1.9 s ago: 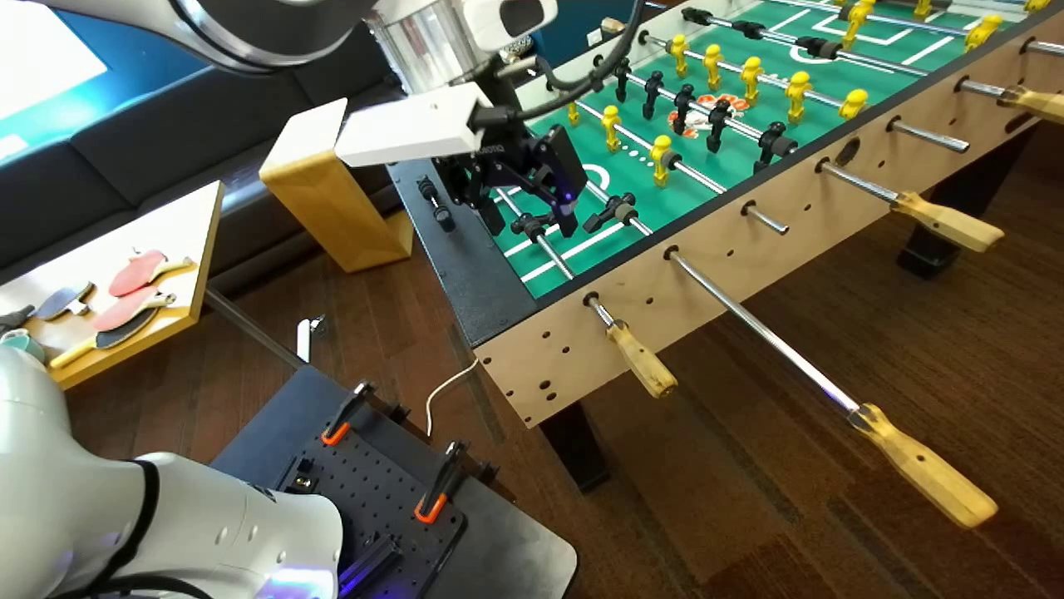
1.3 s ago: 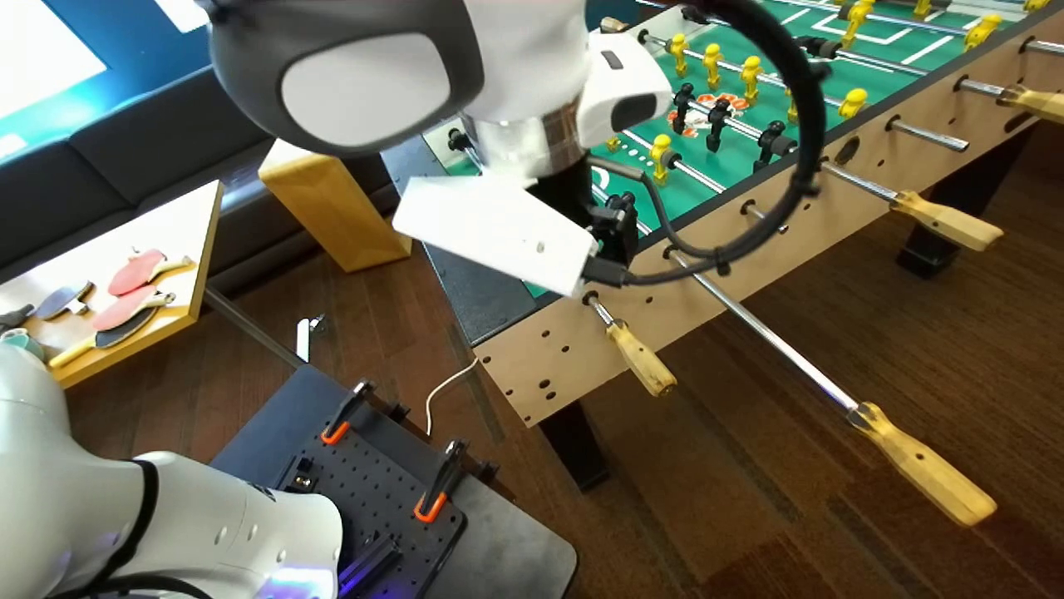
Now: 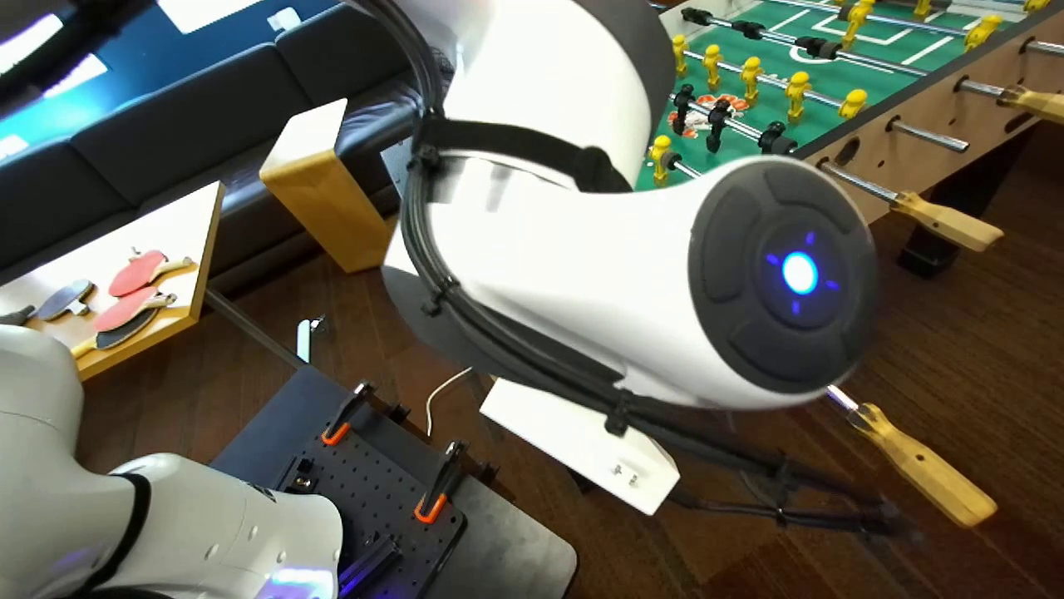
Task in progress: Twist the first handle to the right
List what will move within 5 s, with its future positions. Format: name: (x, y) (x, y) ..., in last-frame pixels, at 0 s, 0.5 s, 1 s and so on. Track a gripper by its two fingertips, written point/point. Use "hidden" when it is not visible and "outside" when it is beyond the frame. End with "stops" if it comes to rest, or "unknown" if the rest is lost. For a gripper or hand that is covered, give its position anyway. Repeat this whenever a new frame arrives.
gripper: (620, 360)/(551, 320) (650, 407)/(594, 353) (684, 440)/(631, 400) (692, 441)/(640, 402) (689, 434)/(640, 399) (677, 424)/(634, 400) (667, 417)/(627, 398) (666, 418)/(626, 398) (670, 408)/(632, 388) (669, 391)/(633, 368) (656, 372)/(624, 348)

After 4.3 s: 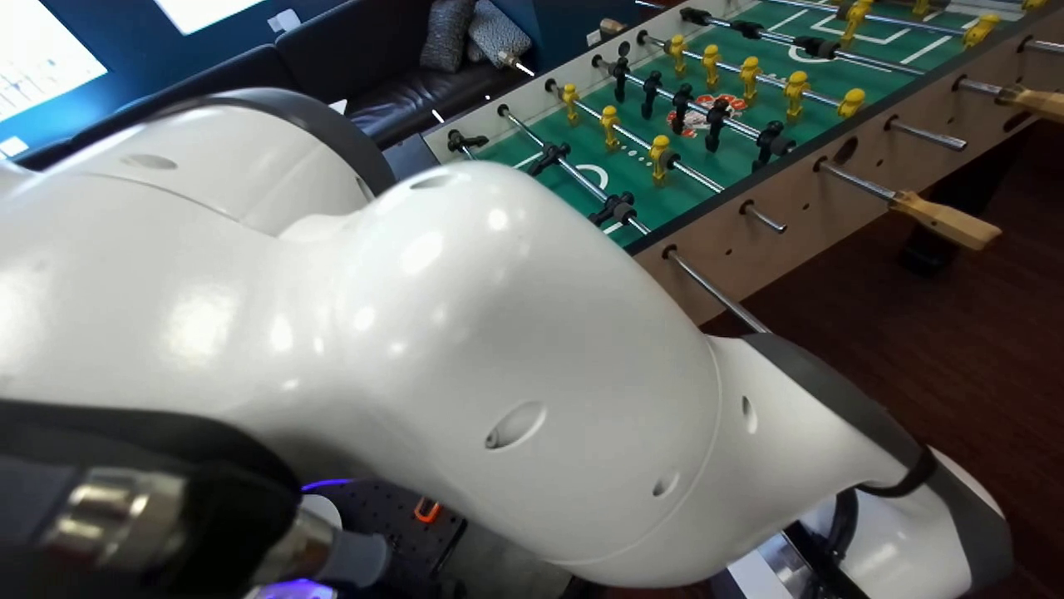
gripper: (673, 396)/(635, 374) (659, 379)/(626, 355) (654, 369)/(626, 344) (660, 387)/(634, 358) (658, 393)/(633, 364) (654, 388)/(630, 363) (658, 386)/(633, 361) (651, 379)/(631, 362) (644, 376)/(633, 366) (649, 377)/(634, 363) (663, 382)/(640, 361)

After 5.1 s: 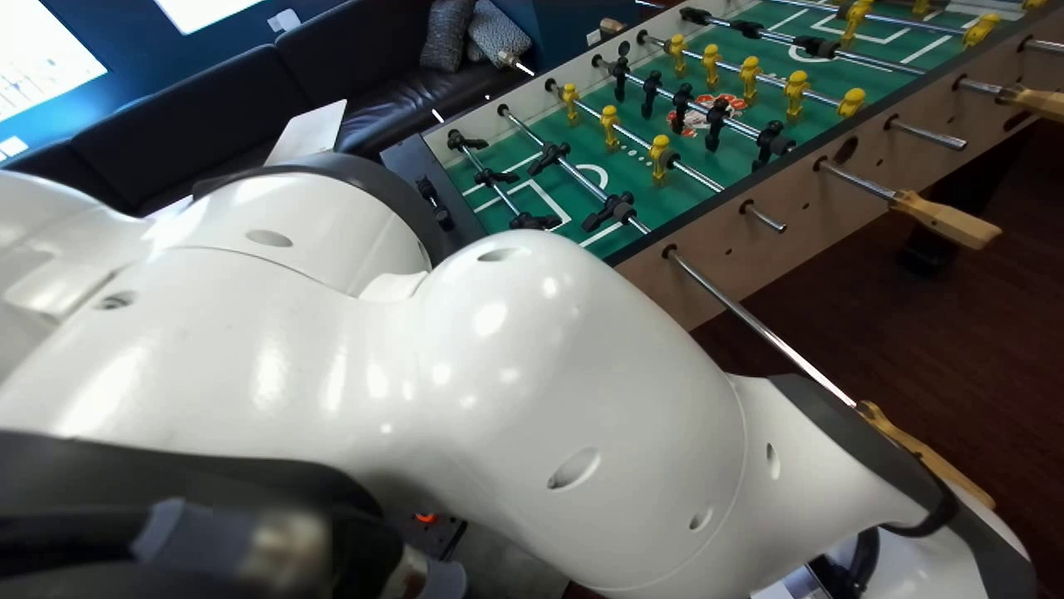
gripper: (661, 379)/(640, 360) (656, 375)/(645, 365) (653, 376)/(647, 363) (652, 377)/(649, 362) (649, 377)/(650, 361) (646, 380)/(653, 361) (644, 381)/(654, 361) (641, 381)/(656, 361) stops

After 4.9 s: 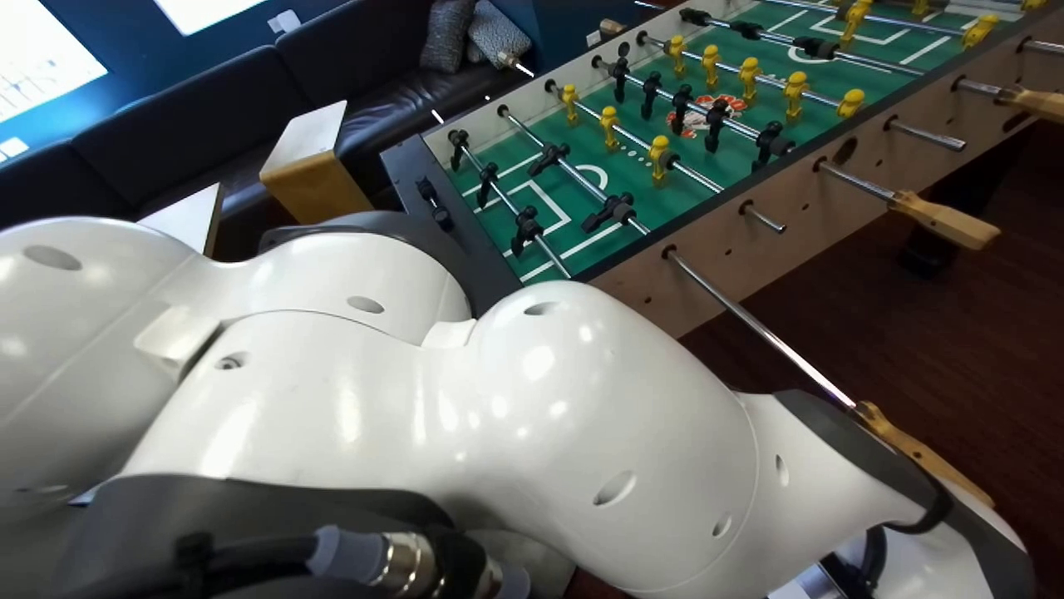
gripper: (635, 379)/(657, 363) (635, 377)/(658, 366) (636, 378)/(658, 369) (637, 376)/(658, 371) (643, 377)/(658, 378) (649, 381)/(660, 386) (649, 380)/(659, 386) (651, 377)/(656, 388) stops

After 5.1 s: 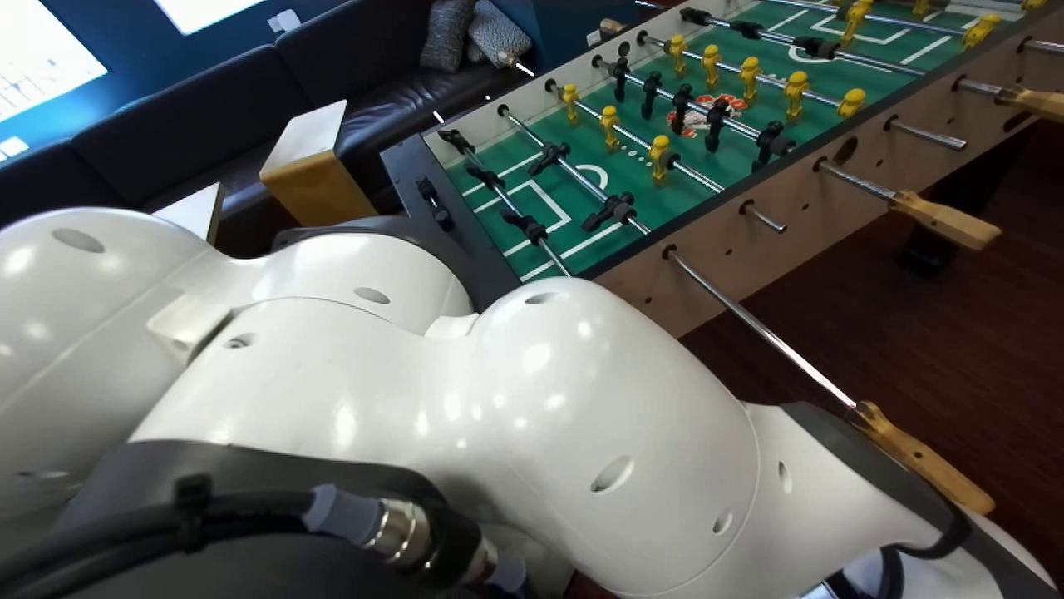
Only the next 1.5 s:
gripper: (654, 374)/(650, 398) (663, 392)/(658, 432) (634, 391)/(634, 441) (568, 342)/(578, 401)

